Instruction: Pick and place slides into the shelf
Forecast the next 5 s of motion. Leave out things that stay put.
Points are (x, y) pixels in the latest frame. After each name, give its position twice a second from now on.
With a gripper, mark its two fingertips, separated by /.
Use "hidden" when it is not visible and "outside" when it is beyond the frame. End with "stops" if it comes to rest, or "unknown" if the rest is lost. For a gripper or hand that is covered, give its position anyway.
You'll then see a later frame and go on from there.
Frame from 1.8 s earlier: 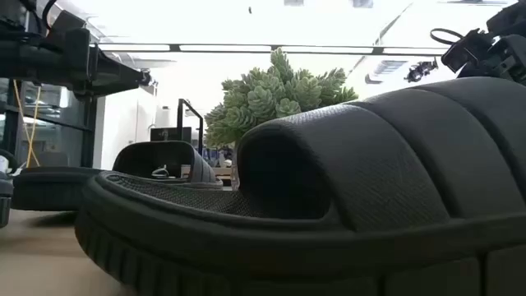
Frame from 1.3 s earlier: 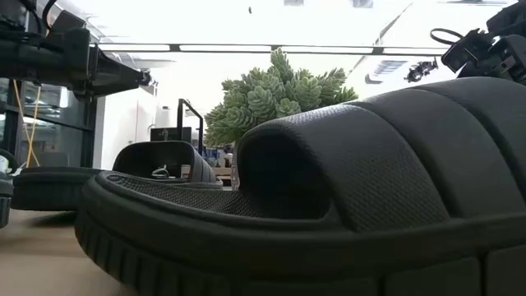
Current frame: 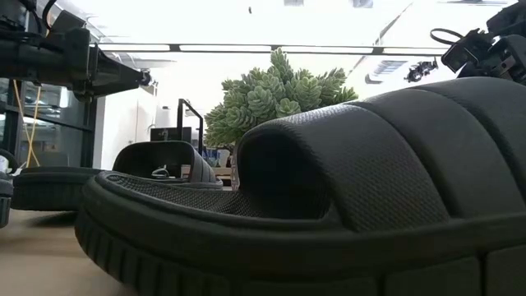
robot's left gripper: (144, 82)/(147, 75) (144, 82)/(147, 75) (144, 82)/(147, 75) (144, 82)/(147, 75) (144, 82)/(147, 75) (144, 82)/(147, 75) (144, 82)/(147, 75) (142, 81)/(147, 79) (145, 80)/(147, 73) (145, 83)/(146, 66) (144, 82)/(147, 62)
robot's right gripper: (414, 103)/(408, 109) (414, 103)/(408, 109) (414, 103)/(408, 109) (414, 103)/(408, 109) (414, 103)/(408, 109) (414, 103)/(408, 109) (414, 103)/(408, 109) (414, 105)/(408, 110) (414, 105)/(408, 110) (408, 81)/(402, 88) (398, 54)/(395, 61)

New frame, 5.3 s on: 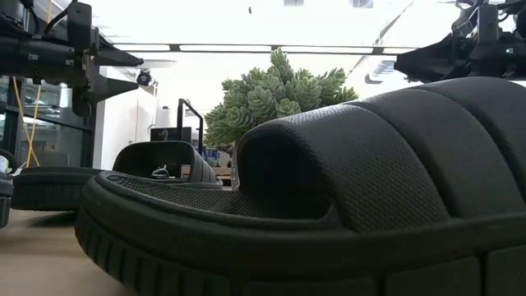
robot's left gripper: (143, 82)/(147, 62) (145, 50)/(142, 28) (140, 17)/outside outside outside outside outside outside outside outside outside
robot's right gripper: (396, 58)/(394, 64) (396, 57)/(394, 65) (397, 53)/(394, 60) (412, 10)/(405, 20) outside outside (373, 2)/(368, 3) (390, 17)/(384, 15) (406, 39)/(398, 37) (469, 91)/(443, 76) (483, 125)/(453, 103)

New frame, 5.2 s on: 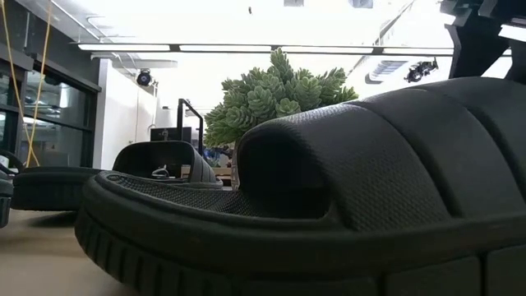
robot's right gripper: (480, 125)/(448, 102) (458, 118)/(434, 95) (465, 147)/(445, 119) (457, 172)/(443, 142) (432, 177)/(425, 149) (431, 177)/(424, 148) (431, 176)/(424, 150) (431, 172)/(427, 160) (431, 167)/(431, 166) (431, 167)/(431, 167) (421, 129)/(421, 128)

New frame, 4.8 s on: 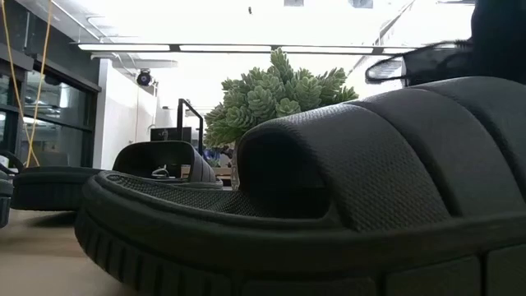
black slide sandal: hidden (456, 97) (436, 75) (417, 58) (398, 55) (377, 63) (360, 79) (343, 94) hidden hidden hidden
robot's right gripper: (431, 155)/(431, 155) (410, 99)/(410, 99) (388, 86)/(388, 86) (381, 68)/(381, 68) (379, 70)/(379, 69) (354, 53)/(355, 53) (332, 68)/(332, 68) (325, 91)/(325, 90) (332, 117)/(332, 117) (335, 127)/(335, 127) (336, 130)/(336, 130)

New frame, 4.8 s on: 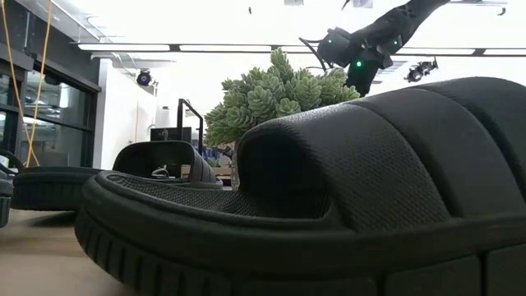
black metal frame shelf: (256, 146) (256, 146) (256, 146) (257, 146) (261, 146) (261, 146) (261, 146) (262, 146) (262, 146) (263, 146) (271, 146)
robot's right gripper: (336, 130)/(336, 129) (336, 141)/(336, 141) (341, 147)/(341, 146) (342, 147)/(342, 147) (346, 151)/(346, 150) (347, 154)/(347, 149) (351, 157)/(352, 151) (353, 157)/(353, 150) (353, 155)/(353, 148) (353, 156)/(353, 149) (355, 147)/(355, 141)

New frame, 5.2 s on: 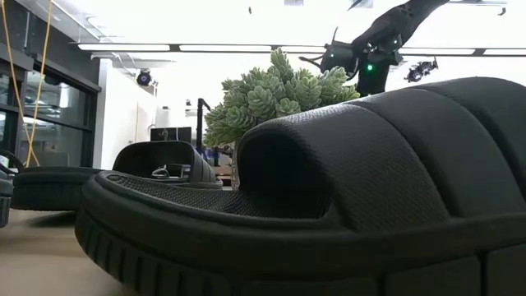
robot's right gripper: (359, 145)/(359, 139) (359, 145)/(359, 138) (360, 140)/(360, 133) (353, 130)/(353, 122) (333, 114)/(335, 106) (306, 79)/(312, 76) (302, 74)/(307, 72) (300, 74)/(304, 76) (297, 72)/(302, 75) (293, 60)/(297, 66) (298, 45)/(301, 53)

